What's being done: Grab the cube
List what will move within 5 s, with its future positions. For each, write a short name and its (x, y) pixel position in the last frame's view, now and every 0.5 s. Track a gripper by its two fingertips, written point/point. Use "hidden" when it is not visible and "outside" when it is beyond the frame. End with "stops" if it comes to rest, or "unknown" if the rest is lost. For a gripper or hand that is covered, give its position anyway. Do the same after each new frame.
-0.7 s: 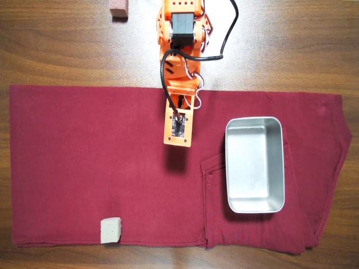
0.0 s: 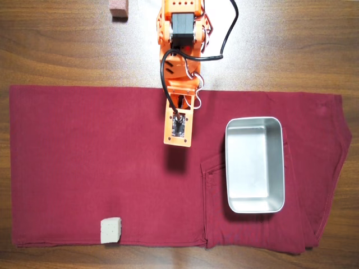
beige cube: (111, 230) (111, 230) (111, 230) (111, 230) hidden hidden hidden hidden (252, 170) stops
orange robot gripper: (175, 134)/(180, 135) (175, 134)/(180, 135) (133, 180)/(159, 185) (96, 222)/(130, 232) (98, 236)/(125, 247) (117, 253)/(139, 259) (138, 232)/(155, 235) (159, 202)/(170, 203) (176, 169)/(181, 170) (175, 136)/(180, 137) (175, 134)/(180, 135)

